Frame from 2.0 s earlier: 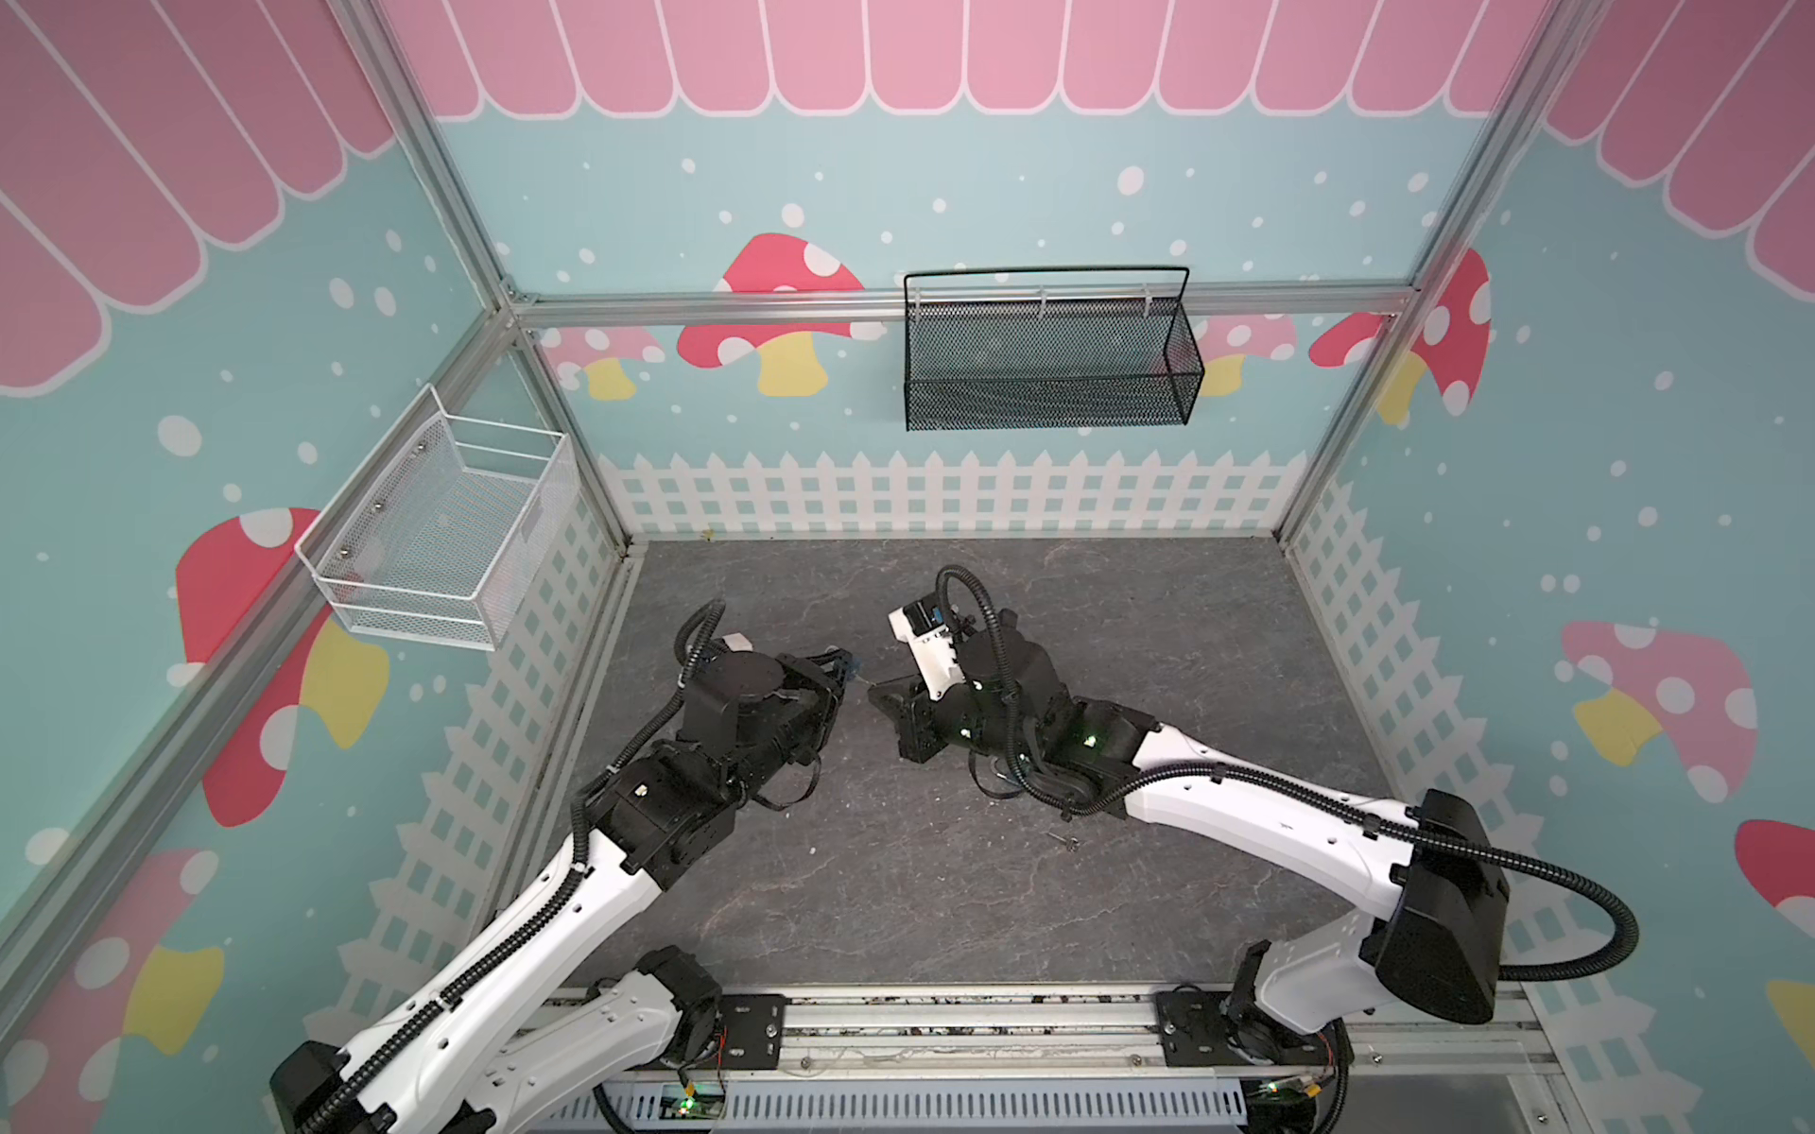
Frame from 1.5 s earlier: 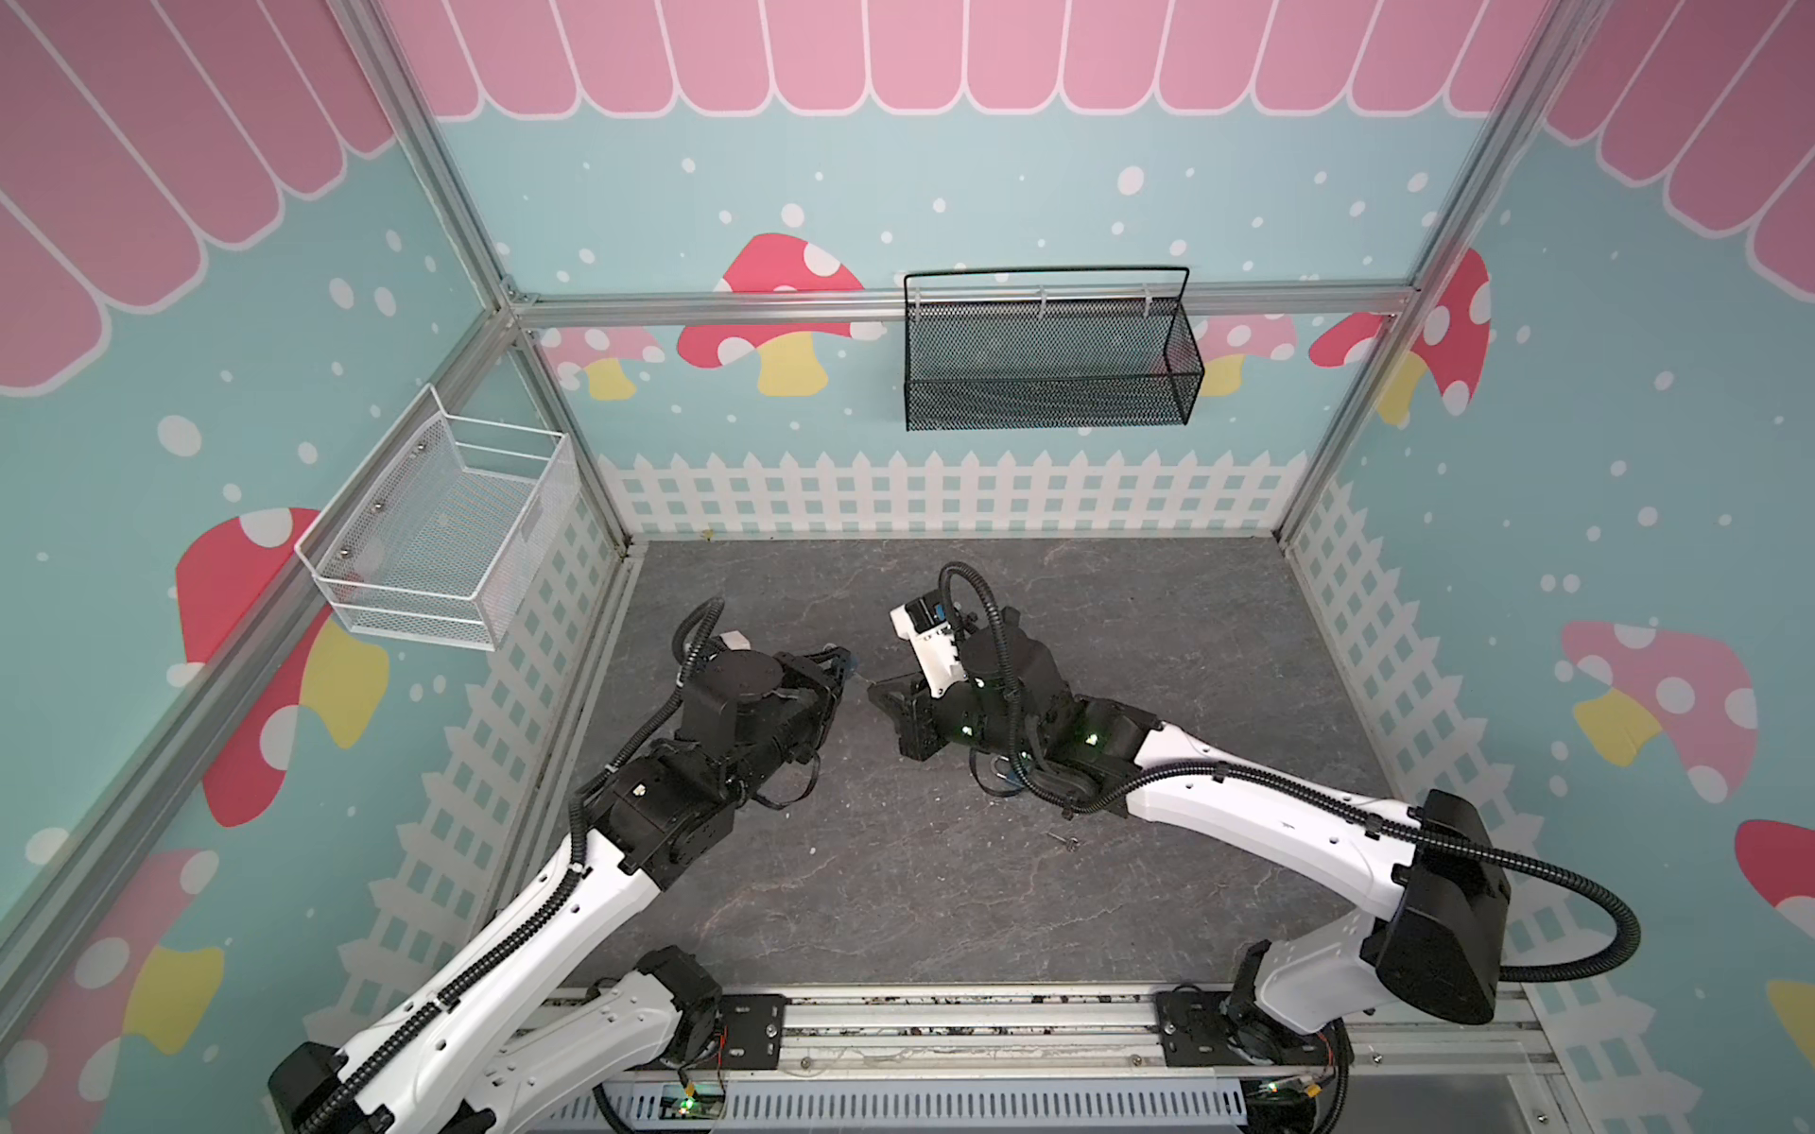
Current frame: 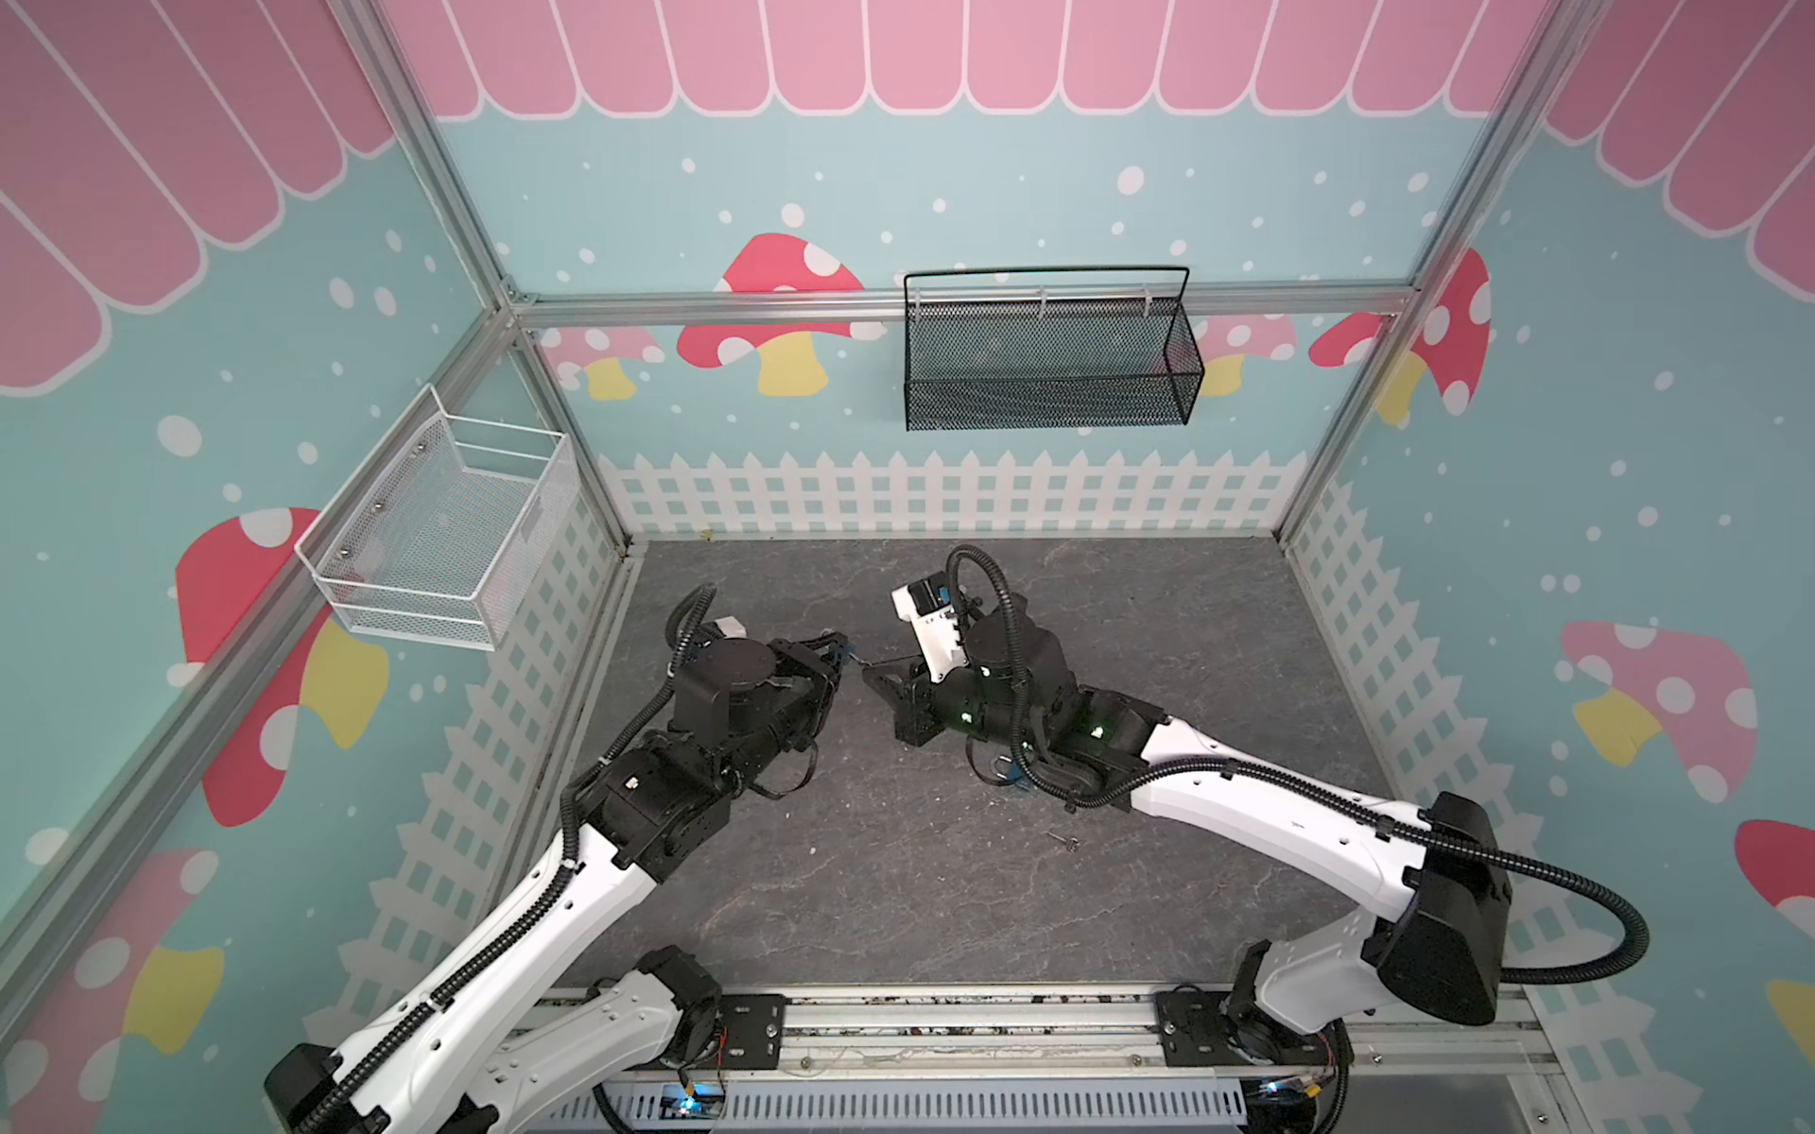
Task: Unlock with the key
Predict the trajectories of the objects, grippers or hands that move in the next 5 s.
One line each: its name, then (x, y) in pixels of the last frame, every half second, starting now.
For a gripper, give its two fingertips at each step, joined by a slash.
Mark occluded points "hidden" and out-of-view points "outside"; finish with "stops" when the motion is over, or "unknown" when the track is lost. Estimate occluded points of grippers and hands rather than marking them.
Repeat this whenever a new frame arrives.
robot's left gripper: (840, 653)/(844, 643) (838, 651)/(841, 642) (837, 651)/(840, 642) (837, 651)/(840, 642) (836, 648)/(840, 639) (833, 649)/(838, 640) (836, 667)/(840, 657) (833, 668)/(835, 658) (808, 674)/(809, 663) (827, 668)/(827, 658) (834, 667)/(834, 656)

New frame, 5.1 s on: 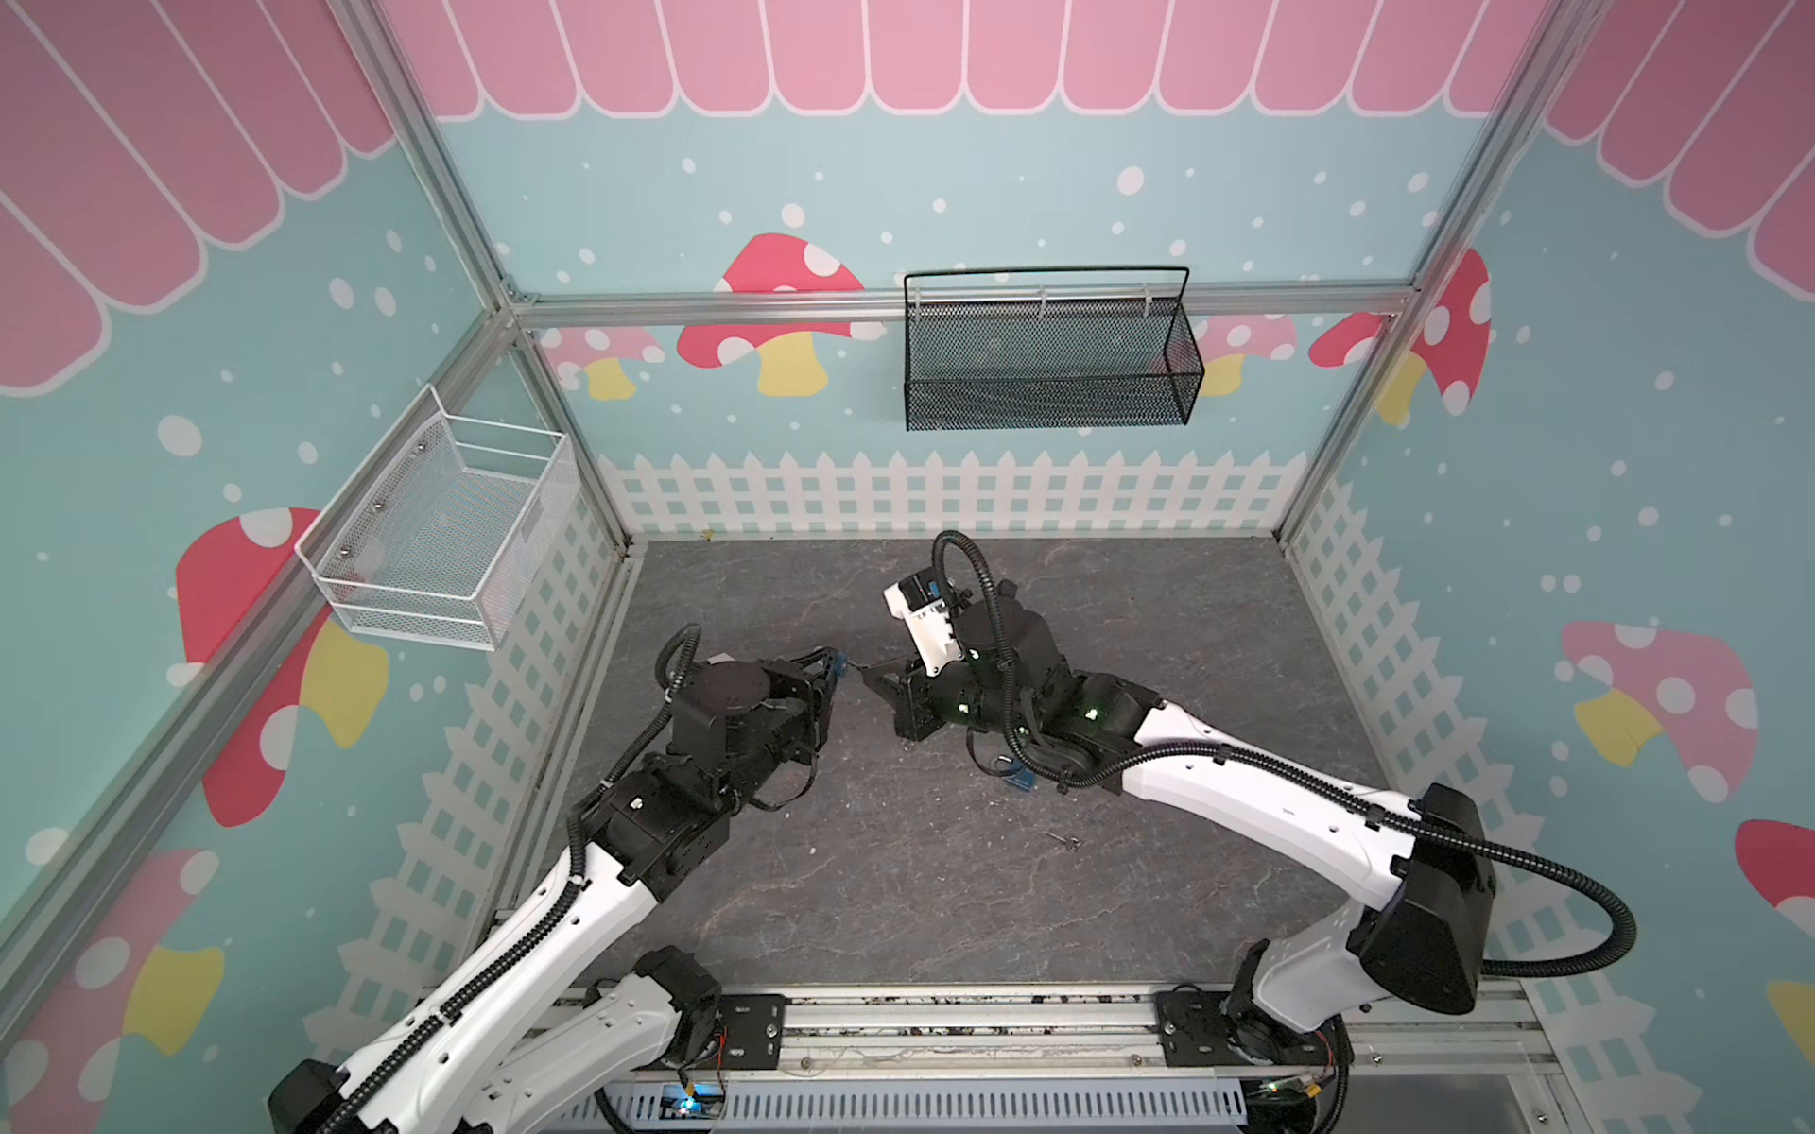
small blue padlock: (834, 669) (834, 666) (834, 663) hidden hidden hidden (967, 573) (967, 573) hidden hidden hidden
robot's left gripper: (834, 667)/(834, 656) (835, 666)/(835, 656) (837, 665)/(836, 654) (874, 665)/(874, 665) (803, 666)/(803, 666) (859, 667)/(869, 658) (932, 603)/(955, 593) (960, 555)/(986, 537) (952, 539)/(973, 515) (958, 564)/(979, 538) (979, 579)/(1001, 561)
robot's right gripper: (868, 674)/(868, 674) (864, 677)/(864, 677) (863, 674)/(863, 674) (864, 645)/(865, 645) (976, 679)/(976, 679) (1009, 663)/(1009, 663) (1051, 634)/(1051, 634) (1059, 619)/(1060, 619) (1069, 620)/(1070, 620) stops

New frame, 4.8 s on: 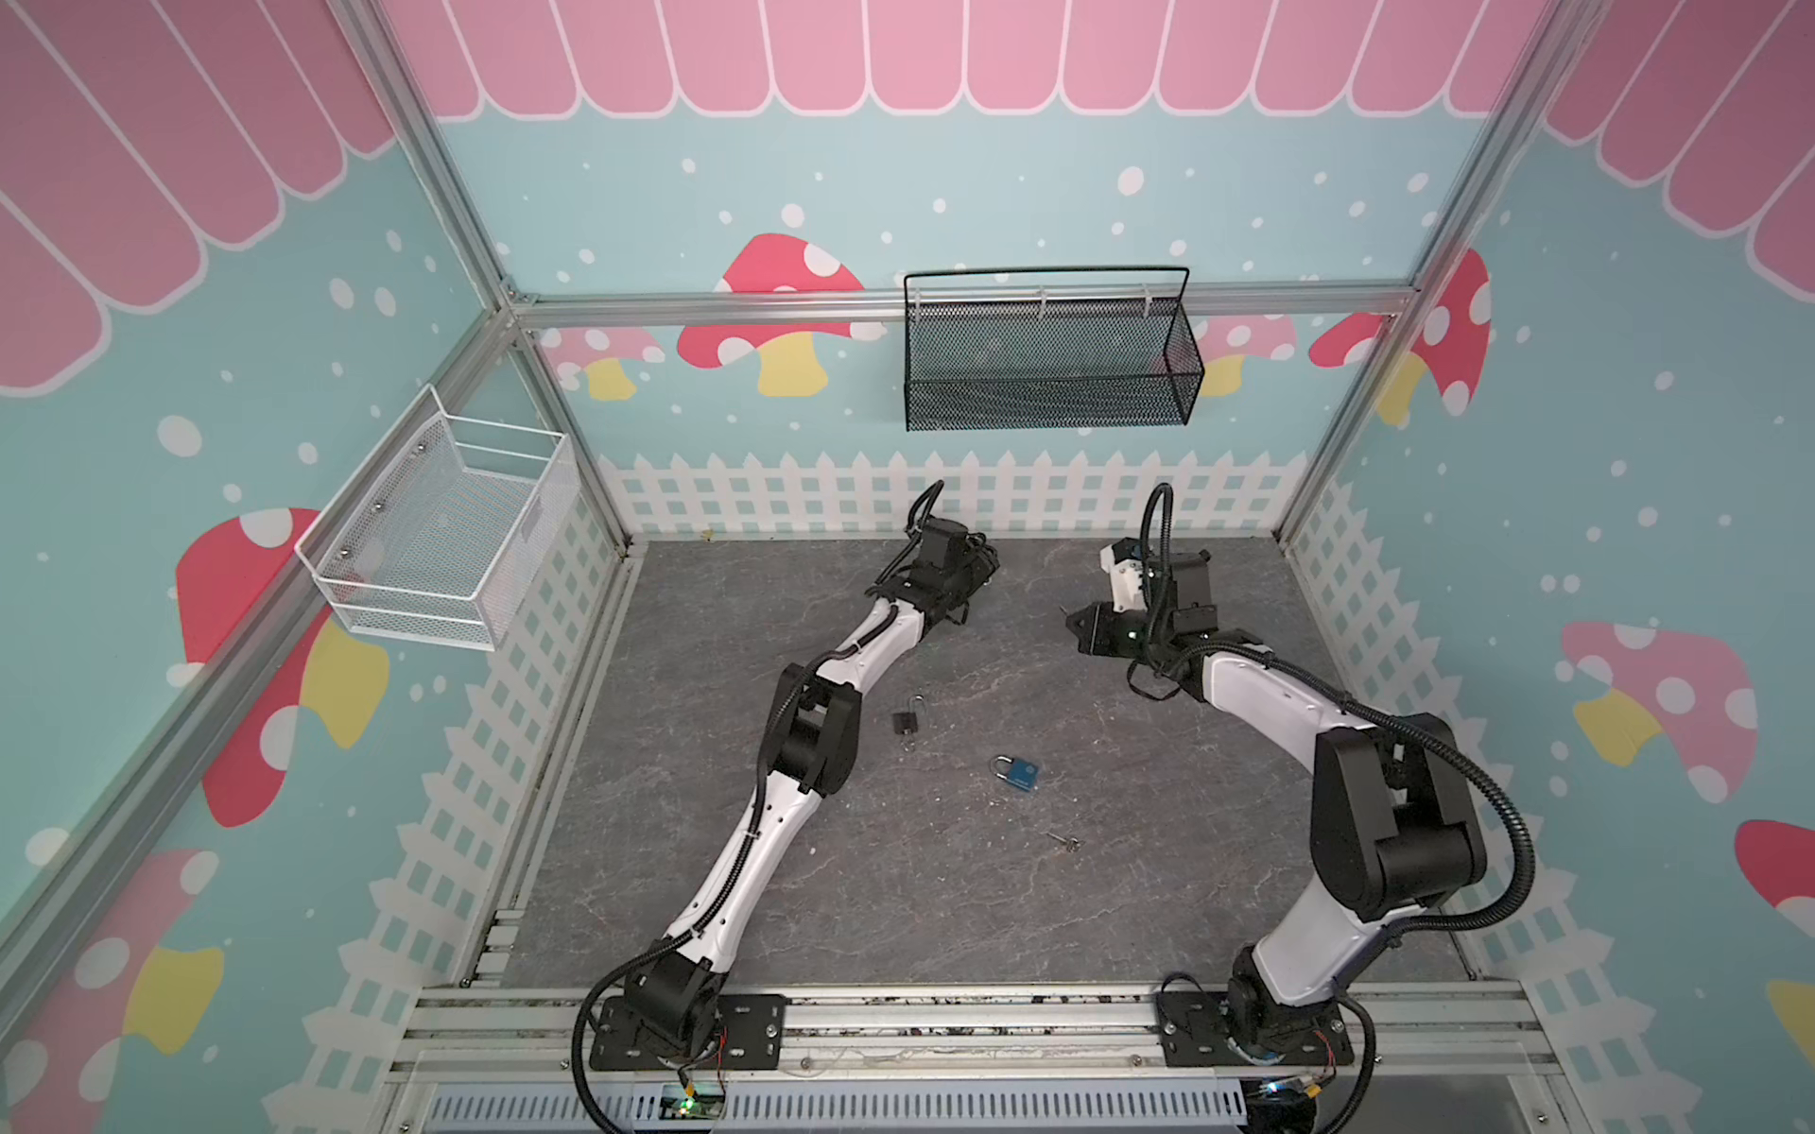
small blue padlock: hidden hidden hidden (1029, 590) (1029, 590) (1029, 590) (1021, 605) (994, 642) (953, 674) (942, 693) (939, 709)
robot's left gripper: (973, 573)/(994, 551) (973, 580)/(998, 563) (961, 559)/(981, 537) (1001, 575)/(1012, 558) (1007, 597)/(1021, 581) (989, 584)/(1006, 567) (975, 578)/(992, 560) (964, 615)/(985, 598) (926, 643)/(949, 626) (885, 656)/(908, 638) (885, 675)/(910, 658)
robot's right gripper: (1075, 619)/(1075, 619) (1075, 620)/(1075, 620) (1071, 620)/(1071, 621) (1077, 611)/(1077, 612) (1092, 583)/(1092, 583) (1063, 554)/(1063, 554) (1035, 580)/(1035, 580) (1018, 635)/(1018, 635) (971, 664)/(971, 664) (940, 669)/(940, 669) (935, 697)/(935, 697)

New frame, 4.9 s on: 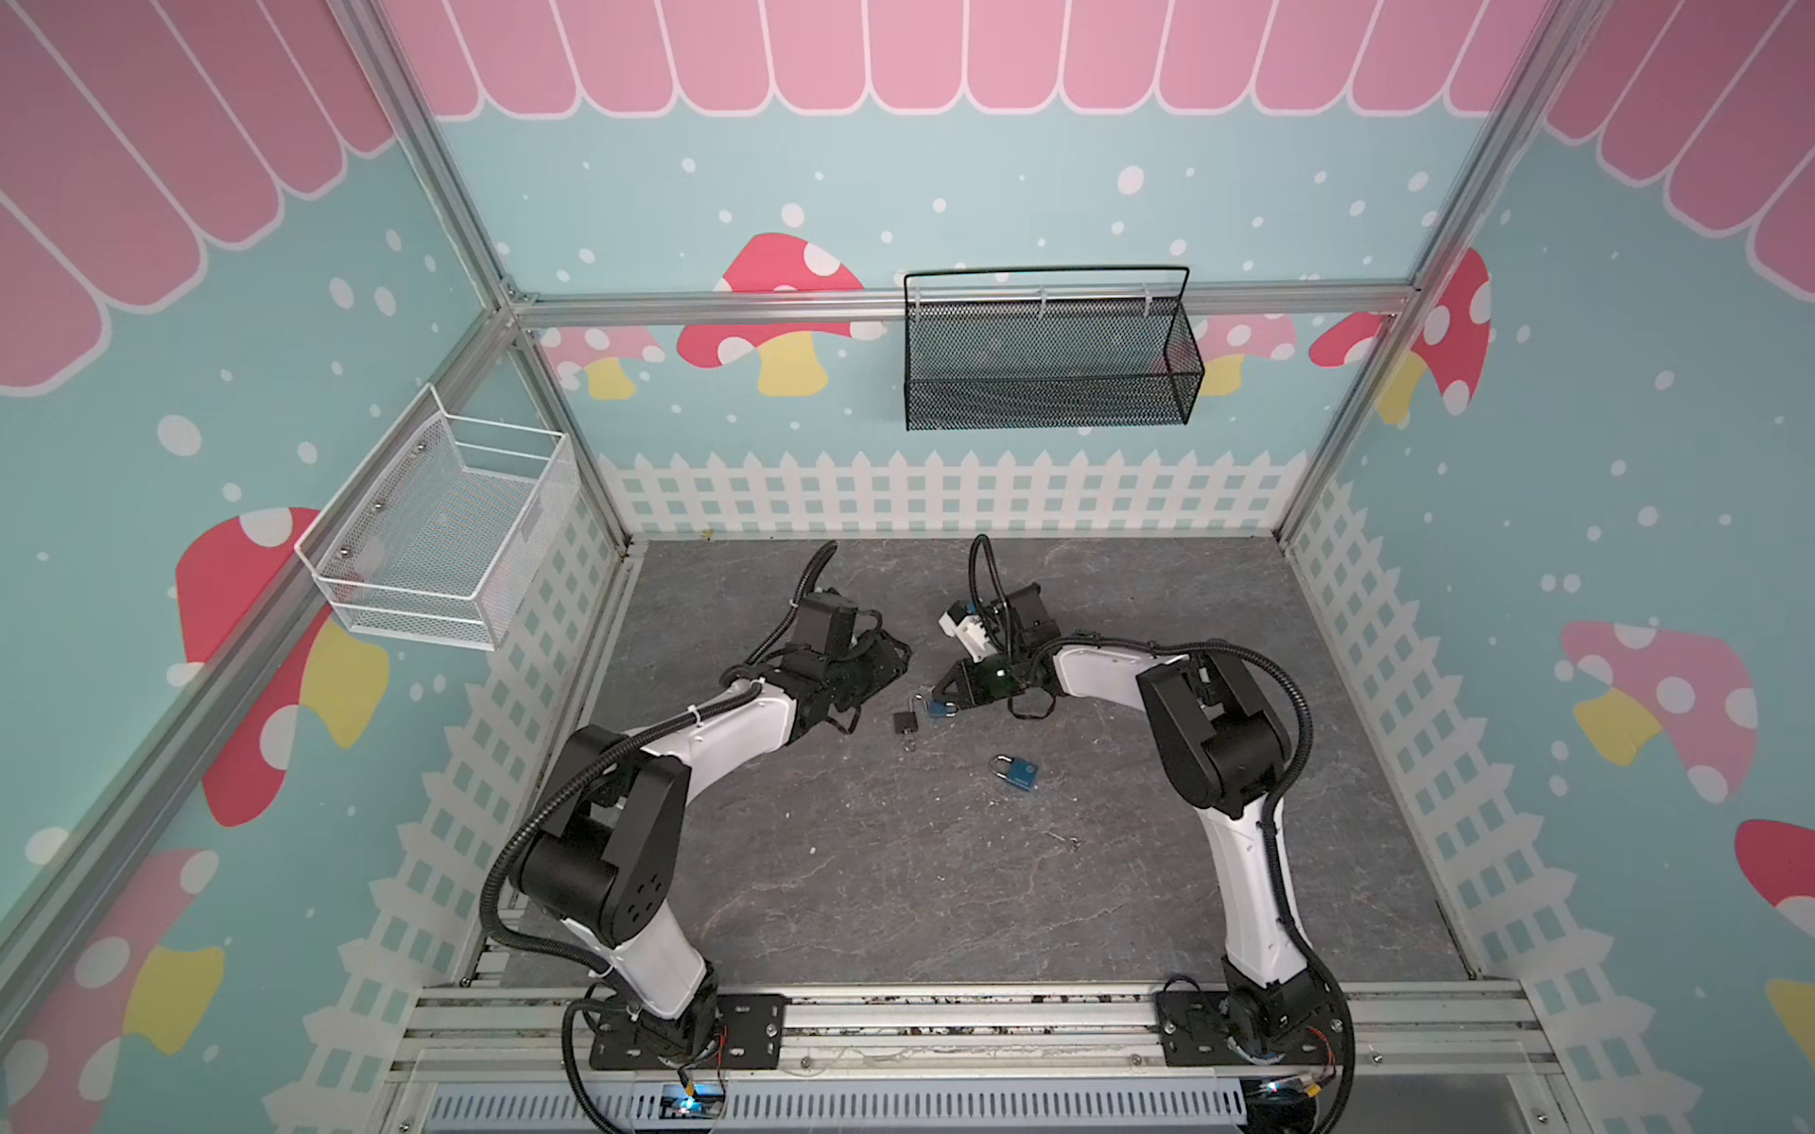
robot's left gripper: (885, 669)/(909, 651) (880, 683)/(906, 666) (904, 691)/(935, 675) (951, 703)/(983, 694) (937, 725)/(963, 718) (936, 724)/(957, 717) (935, 720)/(954, 714) (939, 719)/(950, 715) (955, 681)/(964, 674) stops
robot's right gripper: (942, 692)/(942, 692) (936, 720)/(936, 720) (970, 735)/(970, 735) (1037, 738)/(1037, 738) (1045, 731)/(1045, 731) (1050, 731)/(1050, 731) (1050, 731)/(1050, 731) (1050, 732)/(1050, 732) (1025, 748)/(1025, 748) (989, 720)/(989, 720) (982, 707)/(982, 707)

